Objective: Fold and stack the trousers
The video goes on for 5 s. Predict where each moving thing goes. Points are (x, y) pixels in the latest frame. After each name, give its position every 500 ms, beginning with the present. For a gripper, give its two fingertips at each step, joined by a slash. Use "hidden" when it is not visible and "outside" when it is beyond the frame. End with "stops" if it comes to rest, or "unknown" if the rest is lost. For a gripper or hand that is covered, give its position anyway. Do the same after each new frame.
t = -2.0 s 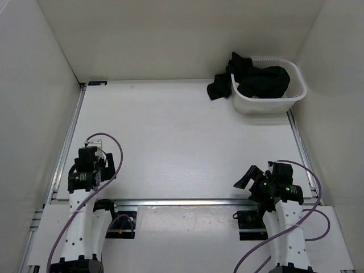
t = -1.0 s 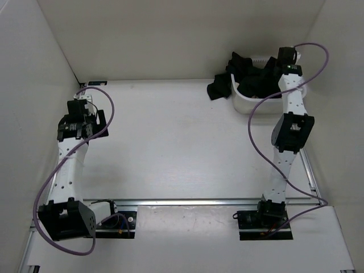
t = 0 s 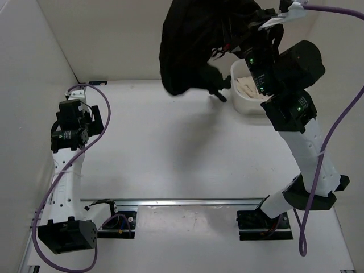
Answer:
black trousers: (199, 43) (189, 117) (185, 143) (185, 143) (180, 143) (173, 142) (175, 136) (176, 129) stops
robot's left gripper: (76, 130)/(97, 126) (73, 123)/(95, 119) (128, 136)/(145, 140) (182, 165)/(193, 177) (171, 172)/(171, 173) (117, 133)/(118, 133) (115, 120)/(122, 121) (109, 117)/(126, 119) (137, 153)/(152, 160) (147, 165)/(147, 165) (80, 141)/(80, 141)
robot's right gripper: (220, 9)/(220, 9) (179, 95)/(195, 95) (215, 124)/(234, 128) (208, 107)/(223, 113) (210, 119)/(210, 119) (242, 108)/(242, 108) (231, 103)/(239, 105) (234, 126)/(249, 133) (235, 131)/(246, 141) (239, 137)/(239, 137) (269, 121)/(269, 121)

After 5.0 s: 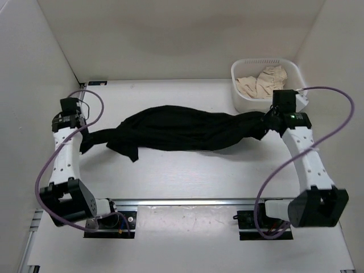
black trousers: (176, 129) (178, 129) (182, 129) (185, 131) (188, 132) (188, 132) (187, 131) (188, 130) (178, 124) (193, 156) (199, 170)
robot's left gripper: (83, 142)/(83, 142) (49, 120)/(49, 120) (86, 114)/(87, 114) (77, 121)/(94, 119) (77, 137)/(93, 134) (81, 138)/(98, 134) (86, 115)/(102, 111) (99, 121)/(99, 121) (62, 105)/(62, 105) (65, 184)/(82, 175) (120, 136)/(137, 138)
robot's right gripper: (268, 122)/(268, 122) (281, 113)/(281, 113) (273, 120)/(273, 120) (268, 120)/(278, 127) (265, 144)/(278, 157) (263, 147)/(268, 154) (272, 143)/(272, 143) (276, 133)/(276, 133) (289, 120)/(289, 120) (286, 156)/(299, 175) (275, 138)/(288, 154)

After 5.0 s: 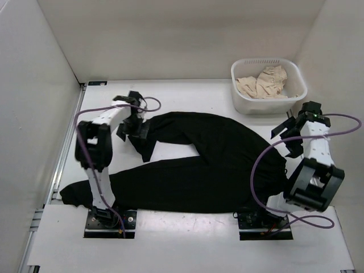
black trousers: (199, 170) (196, 170) (182, 175) (180, 176) (179, 175) (180, 172) (194, 163) (196, 162) (195, 161) (193, 158) (192, 158)
robot's left gripper: (126, 141)/(142, 144) (119, 145)/(119, 145) (66, 138)/(85, 136) (64, 133)/(83, 130) (75, 138)/(90, 136) (80, 143)/(80, 143) (77, 128)/(77, 128) (88, 129)/(103, 126) (98, 130)/(98, 130) (84, 117)/(100, 114) (75, 185)/(93, 177)
robot's right gripper: (273, 139)/(286, 155) (271, 158)/(271, 158) (276, 153)/(276, 153) (274, 139)/(283, 147) (263, 146)/(270, 152) (267, 147)/(267, 147) (290, 116)/(290, 116) (285, 123)/(285, 123) (286, 128)/(286, 128) (281, 115)/(293, 124) (274, 143)/(288, 156)

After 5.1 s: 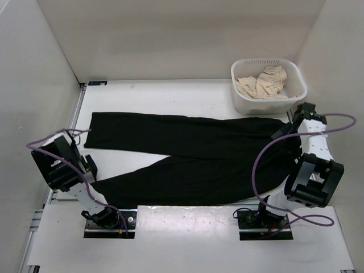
black trousers: (192, 158) (191, 153) (187, 145) (184, 146) (184, 146) (187, 149) (187, 151) (187, 152) (186, 155) (185, 157) (181, 158)
robot's left gripper: (78, 189)/(95, 180) (95, 189)/(95, 189) (68, 150)/(81, 144) (57, 169)/(73, 159) (75, 171)/(81, 166) (61, 176)/(61, 176) (68, 185)/(77, 179) (78, 192)/(93, 184) (83, 189)/(83, 189) (73, 188)/(73, 188) (66, 190)/(66, 190)
robot's right gripper: (273, 146)/(286, 159) (264, 170)/(275, 183) (262, 168)/(272, 181) (270, 159)/(282, 172) (268, 168)/(277, 179) (286, 160)/(286, 160) (278, 181)/(278, 181) (277, 176)/(286, 189) (285, 173)/(296, 189) (286, 179)/(290, 185) (285, 182)/(285, 182)

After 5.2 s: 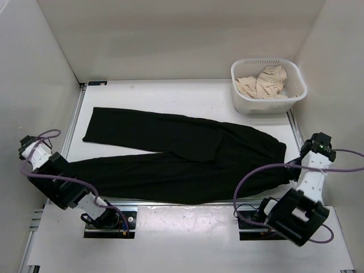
black trousers: (179, 159) (185, 145) (187, 139) (192, 138) (193, 138) (193, 138) (191, 142) (183, 153) (182, 160) stops
robot's left gripper: (62, 187)/(62, 187) (74, 139)/(74, 139) (85, 118)/(85, 118) (90, 107)/(90, 107) (75, 111)/(91, 108) (94, 127)/(109, 122) (103, 133)/(104, 133) (92, 163)/(93, 162) (79, 181)/(87, 177) (70, 171)/(81, 165) (81, 173)/(81, 173)
robot's right gripper: (286, 178)/(286, 178) (300, 143)/(300, 143) (300, 140)/(300, 140) (298, 139)/(298, 139) (289, 121)/(300, 129) (286, 105)/(304, 115) (253, 143)/(253, 143) (247, 159)/(247, 159) (253, 172)/(257, 174) (216, 139)/(231, 139) (207, 153)/(209, 153)

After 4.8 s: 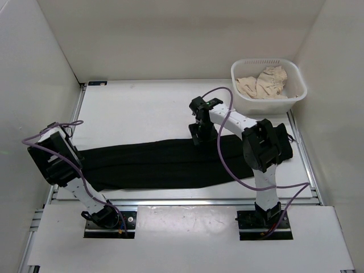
robot's left gripper: (81, 174)/(81, 174) (78, 168)/(78, 168) (72, 170)/(81, 164) (80, 165)/(80, 165) (78, 162)/(78, 162) (78, 162)/(78, 162) (76, 151)/(76, 151) (76, 153)/(81, 148) (72, 155)/(82, 148) (73, 158)/(84, 151) (73, 160)/(84, 152)
robot's right gripper: (198, 150)/(211, 147) (208, 154)/(208, 154) (207, 150)/(212, 150) (204, 155)/(216, 153) (218, 150)/(233, 156) (225, 149)/(226, 149) (225, 135)/(225, 135) (219, 126)/(232, 131) (251, 136)/(268, 148) (254, 144)/(268, 156) (253, 115)/(266, 125)

